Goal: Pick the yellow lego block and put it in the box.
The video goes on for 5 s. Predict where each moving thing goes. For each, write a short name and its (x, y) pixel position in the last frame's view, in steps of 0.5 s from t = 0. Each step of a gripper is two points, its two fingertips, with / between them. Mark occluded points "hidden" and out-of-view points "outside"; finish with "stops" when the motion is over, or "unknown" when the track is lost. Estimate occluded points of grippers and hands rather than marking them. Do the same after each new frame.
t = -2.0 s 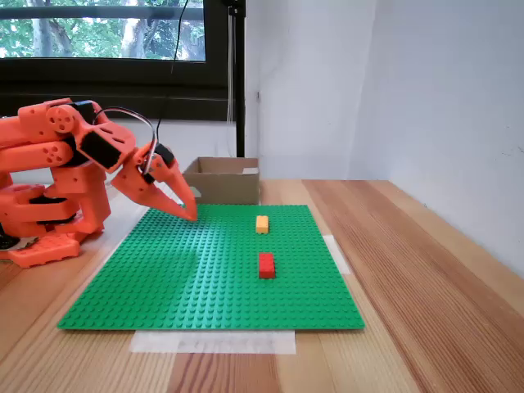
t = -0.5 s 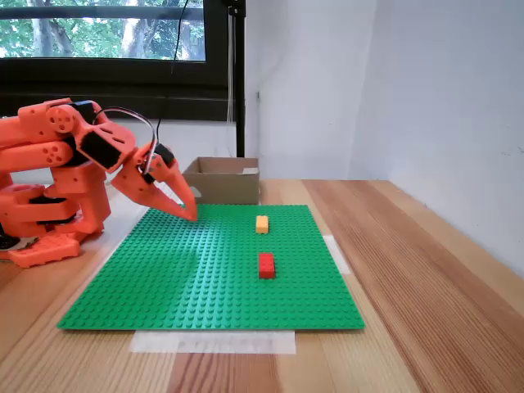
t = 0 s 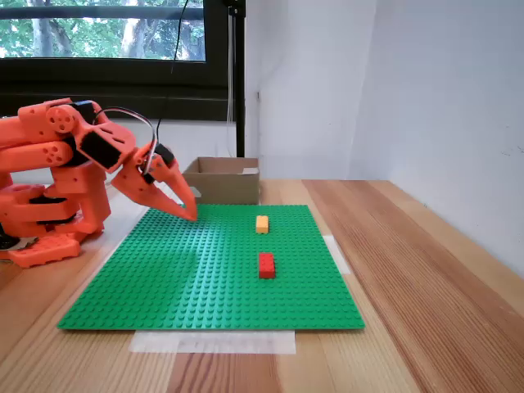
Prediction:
gripper: (196, 223)/(196, 223) (196, 223)/(196, 223) (196, 223)/(196, 223) (195, 224)/(195, 224) (192, 216)/(192, 216) (196, 196)/(196, 196) (207, 187)/(208, 187) (230, 197)/(231, 197) (243, 209)/(255, 209) (247, 223)/(266, 224) (252, 228)/(270, 229)

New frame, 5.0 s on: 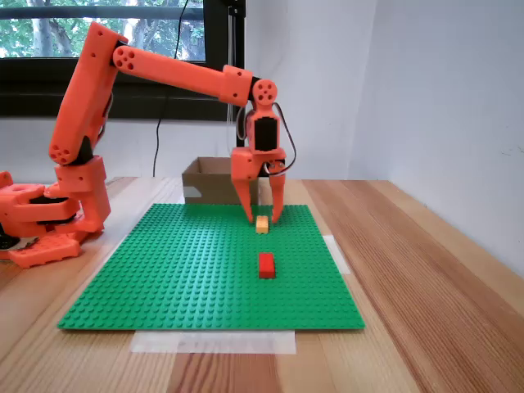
yellow lego block: (262, 224) (262, 224) (259, 223) (257, 222) (258, 194) (252, 153) (240, 134) (231, 142) (230, 161) (226, 172) hidden
gripper: (252, 228)/(270, 229) (254, 231)/(271, 232) (256, 231)/(266, 231) (254, 232)/(262, 232) (256, 202)/(265, 201) (249, 157)/(257, 153) (235, 136)/(241, 133) (226, 146)/(231, 143) (225, 166)/(231, 164) (222, 179)/(227, 177) (220, 193)/(225, 192)

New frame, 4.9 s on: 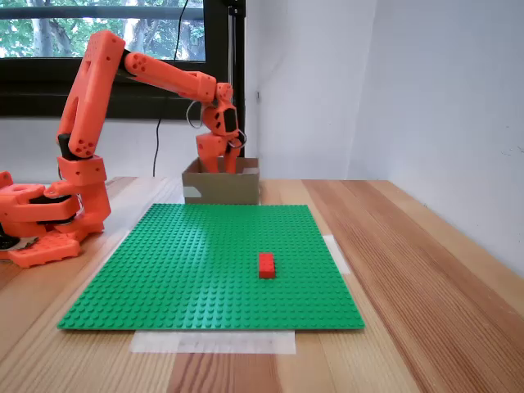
gripper: (220, 191)/(226, 189) (219, 194)/(228, 191) (234, 154)/(244, 149) (249, 125)/(253, 122) (253, 115)/(253, 115) (230, 137)/(230, 137) (210, 189)/(210, 189) (208, 207)/(208, 207) (206, 214)/(206, 214) (204, 220)/(204, 220) (203, 222)/(203, 222)

